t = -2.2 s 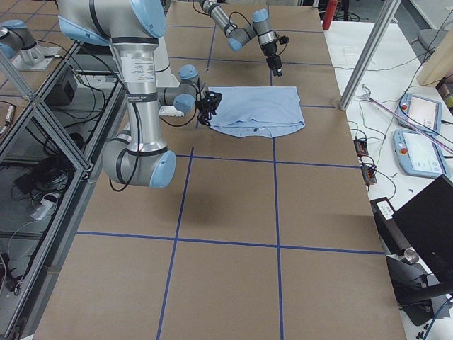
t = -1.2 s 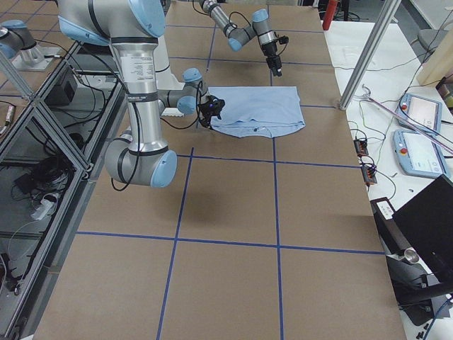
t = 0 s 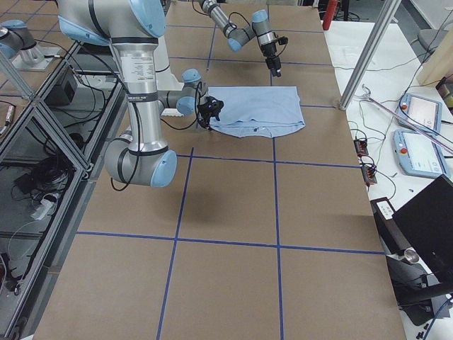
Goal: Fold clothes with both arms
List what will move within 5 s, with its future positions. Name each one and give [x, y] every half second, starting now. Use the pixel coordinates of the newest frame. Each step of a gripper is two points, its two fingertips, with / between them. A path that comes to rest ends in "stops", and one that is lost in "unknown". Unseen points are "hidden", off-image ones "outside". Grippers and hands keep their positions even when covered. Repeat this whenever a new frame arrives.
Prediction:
robot's left gripper: [275, 77]/[279, 78] [275, 77]/[279, 78] [274, 77]/[278, 78] [262, 75]/[266, 75] [234, 79]/[238, 80] [209, 87]/[213, 89] [206, 87]/[210, 90] [207, 88]/[209, 89] [206, 84]/[206, 84] [223, 74]/[223, 74] [251, 65]/[252, 65]
robot's right gripper: [218, 121]/[211, 130] [217, 123]/[211, 130] [214, 125]/[214, 126] [213, 121]/[212, 121] [211, 118]/[210, 118] [210, 118]/[209, 118] [210, 117]/[209, 118] [210, 117]/[209, 117] [210, 115]/[209, 115] [218, 104]/[217, 104] [246, 101]/[245, 102]

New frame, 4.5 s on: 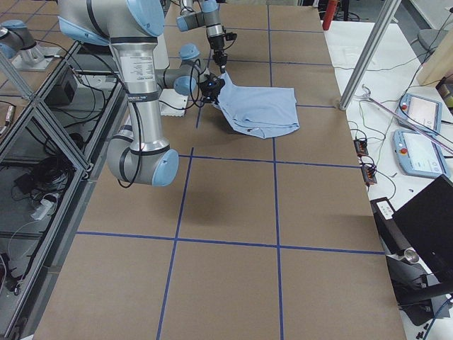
light blue shirt: [256, 109] [264, 110] [271, 111] [275, 112] stops
robot's left gripper: [222, 75]/[222, 75] [251, 65]/[251, 65] [270, 73]/[270, 73] [287, 76]/[288, 76] [299, 75]/[301, 78] [294, 68]/[296, 72] [290, 37]/[288, 42] [289, 4]/[284, 11] outside/[281, 0] outside/[262, 0] outside/[252, 2]
robot's right gripper: [217, 104]/[217, 105] [245, 101]/[244, 101] [270, 106]/[270, 106] [290, 114]/[289, 115] [308, 113]/[303, 123] [312, 117]/[307, 131] [320, 153]/[319, 170] [310, 184]/[311, 207] [298, 189]/[301, 212] [277, 192]/[279, 215] [261, 195]/[263, 218]

